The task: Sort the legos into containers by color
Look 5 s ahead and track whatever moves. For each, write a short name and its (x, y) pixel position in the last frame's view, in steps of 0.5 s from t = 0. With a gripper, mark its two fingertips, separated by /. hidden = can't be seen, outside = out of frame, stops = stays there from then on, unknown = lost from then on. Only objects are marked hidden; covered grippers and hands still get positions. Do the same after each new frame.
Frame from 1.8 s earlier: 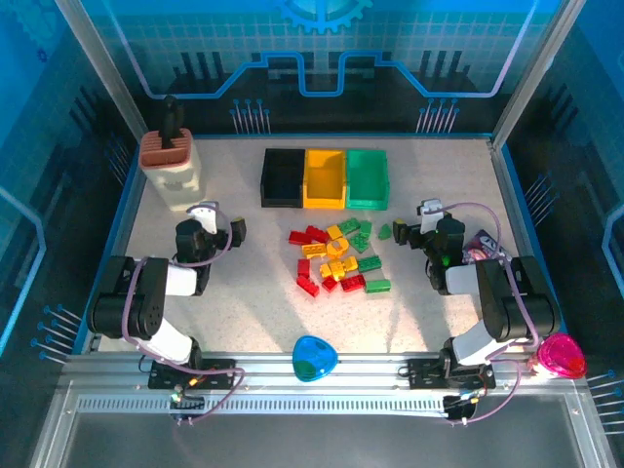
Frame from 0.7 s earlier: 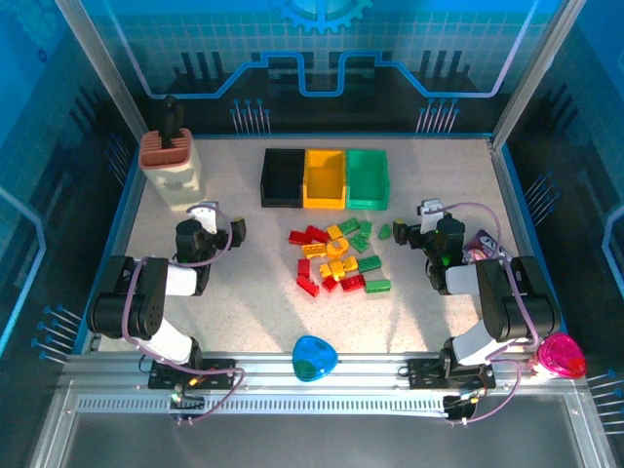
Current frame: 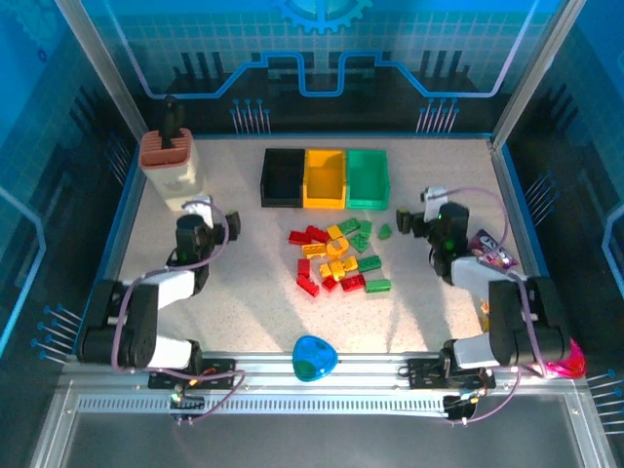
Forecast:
long red lego brick: (307, 286) (307, 286) (307, 286) (307, 286) (304, 289) (295, 284) (287, 222) (281, 174) (284, 176) stops
robot's left gripper: (197, 215)/(230, 213) (225, 199)/(254, 190) (270, 268)/(299, 270) (288, 281)/(312, 280) (298, 289)/(310, 289) (292, 283)/(299, 283) (276, 211)/(283, 208) (276, 173)/(282, 171) (264, 166)/(286, 161) (243, 200)/(264, 194) (222, 234)/(243, 228)
robot's right gripper: (404, 209)/(437, 204) (392, 200)/(420, 207) (388, 227)/(418, 230) (392, 234)/(421, 237) (393, 240)/(423, 243) (394, 242)/(423, 245) (391, 246)/(419, 249) (389, 248)/(416, 250) (383, 249)/(411, 249) (337, 262)/(360, 251) (295, 265)/(317, 252)

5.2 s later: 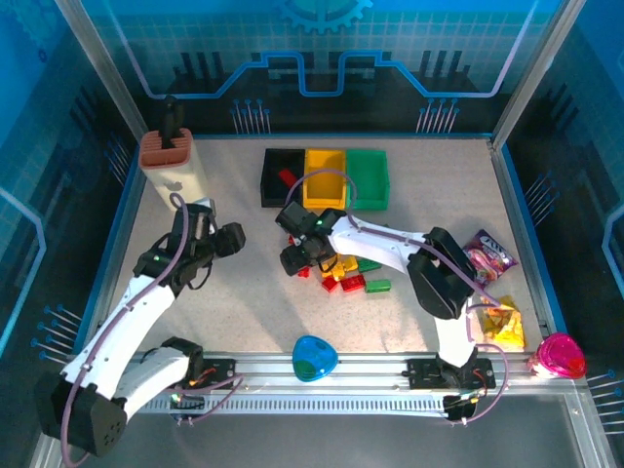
short red lego brick: (303, 267) (303, 267) (304, 267) hidden hidden (277, 180) stops
robot's left gripper: (216, 239)/(237, 233) (216, 246)/(237, 239) (215, 245)/(236, 238) (214, 247)/(234, 239) (211, 252)/(231, 244) (214, 257)/(233, 249) (241, 258)/(264, 254) (278, 233)/(302, 232) (287, 235)/(310, 238) (288, 237)/(312, 241) (292, 241)/(313, 245)
robot's right gripper: (293, 266)/(315, 256) (297, 272)/(317, 264) (300, 272)/(311, 267) (278, 218)/(289, 214) (282, 191)/(292, 187) (267, 181)/(292, 170) (288, 187)/(316, 174) (334, 218)/(362, 209) (357, 218)/(386, 213) (362, 221)/(391, 218) (364, 223)/(392, 220)

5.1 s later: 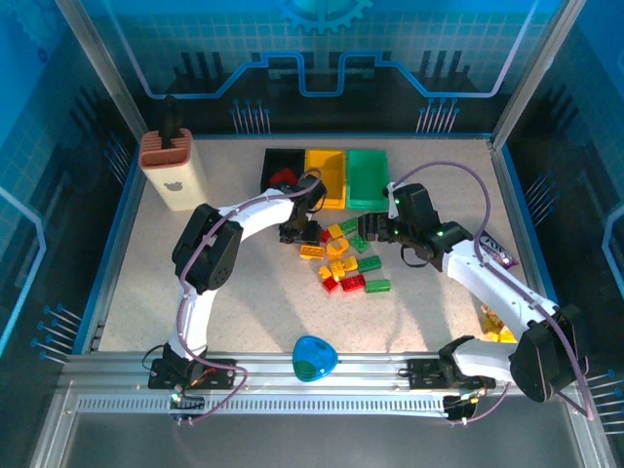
red lego brick: (301, 239) (300, 238) hidden (277, 176) (278, 174) (277, 172) (277, 171) (277, 171) (277, 171) (277, 171) hidden
robot's left gripper: (294, 242)/(311, 244) (298, 243)/(306, 244) (281, 208)/(289, 208) (273, 174)/(293, 172) (259, 184)/(281, 180) (246, 220)/(268, 216) (234, 243)/(255, 238) (228, 253)/(249, 247) (227, 257)/(247, 251) (224, 258)/(244, 252) (225, 267)/(243, 260)
robot's right gripper: (364, 223)/(393, 220) (364, 224)/(392, 223) (365, 224)/(392, 222) (366, 225)/(392, 223) (357, 234)/(384, 228) (326, 234)/(348, 222) (309, 234)/(326, 220) (308, 236)/(321, 223) (310, 239)/(314, 235) (291, 209)/(296, 205) (268, 186)/(273, 182)

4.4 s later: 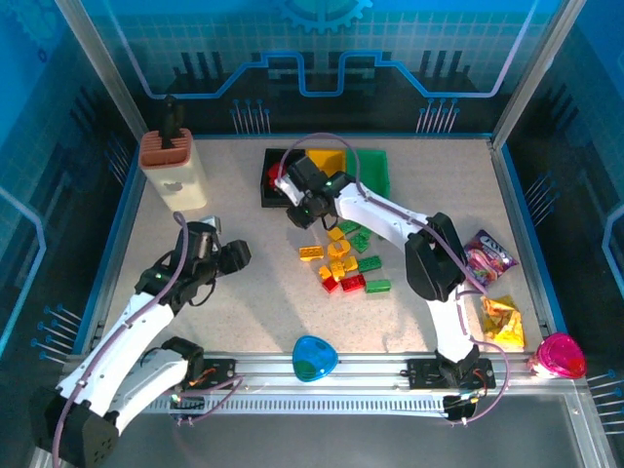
robot's left gripper: (224, 256)/(244, 250) (225, 265)/(244, 259) (225, 267)/(243, 260) (223, 271)/(240, 264) (236, 270)/(255, 266) (282, 271)/(303, 273) (319, 280)/(336, 287) (312, 276)/(332, 284) (296, 243)/(321, 246) (295, 250)/(322, 253) (297, 253)/(323, 255)
robot's right gripper: (297, 218)/(302, 214) (271, 186)/(276, 182) (262, 185)/(267, 182) (272, 172)/(280, 168) (273, 180)/(298, 170) (316, 207)/(343, 195) (354, 234)/(382, 226) (362, 246)/(390, 239) (364, 246)/(392, 240) (368, 246)/(395, 240) (370, 248)/(397, 243)

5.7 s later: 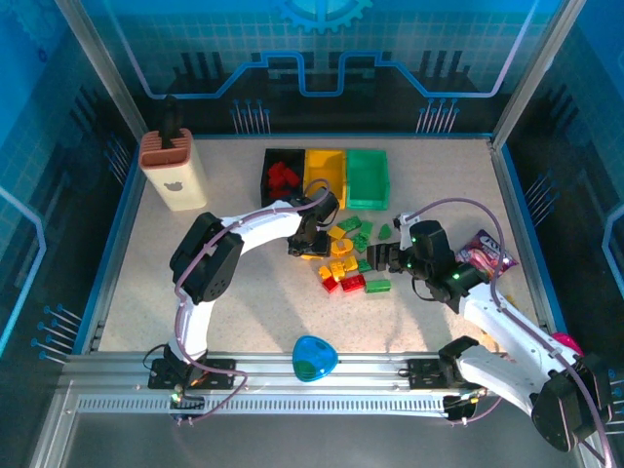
long yellow lego brick: (312, 252) (315, 219) (320, 177) (322, 182) (324, 187) (326, 192) stops
long green lego brick: (377, 286) (377, 286) (377, 286) (377, 286) (377, 286) (377, 286) hidden hidden hidden hidden (366, 177)
robot's left gripper: (302, 252)/(320, 254) (305, 217)/(324, 217) (310, 178)/(329, 177) (309, 168)/(338, 167) (291, 188)/(321, 190) (270, 236)/(297, 237) (262, 247)/(289, 246) (260, 249)/(287, 249) (262, 262)/(288, 261) (262, 271)/(288, 271) (264, 274)/(289, 275)
robot's right gripper: (372, 248)/(399, 244) (373, 248)/(400, 243) (376, 250)/(404, 246) (376, 253)/(403, 248) (373, 257)/(400, 252) (368, 273)/(395, 268) (367, 288)/(394, 284) (370, 286)/(390, 283) (372, 230)/(393, 228) (362, 185)/(381, 183) (358, 174)/(390, 172)

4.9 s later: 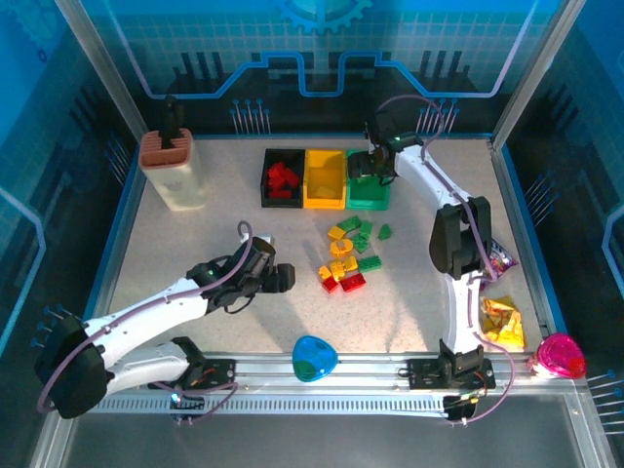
rounded yellow lego piece: (341, 247) (341, 247) (341, 247) (341, 248) (340, 249) (338, 249) (335, 246) hidden (325, 177) stops
robot's left gripper: (263, 274)/(289, 274) (281, 269)/(302, 272) (314, 243)/(336, 250) (328, 239)/(350, 248) (327, 244)/(350, 254) (331, 247)/(347, 254) (331, 237)/(345, 243) (313, 186)/(328, 187) (311, 166)/(337, 166) (294, 179)/(319, 180) (266, 234)/(288, 233)
robot's right gripper: (356, 171)/(387, 169) (367, 198)/(398, 195) (377, 229)/(408, 227) (382, 241)/(415, 240) (383, 244)/(415, 243) (384, 246)/(416, 246) (384, 248)/(416, 248) (385, 249)/(416, 250) (384, 249)/(415, 249) (370, 255)/(400, 250) (334, 241)/(357, 230)

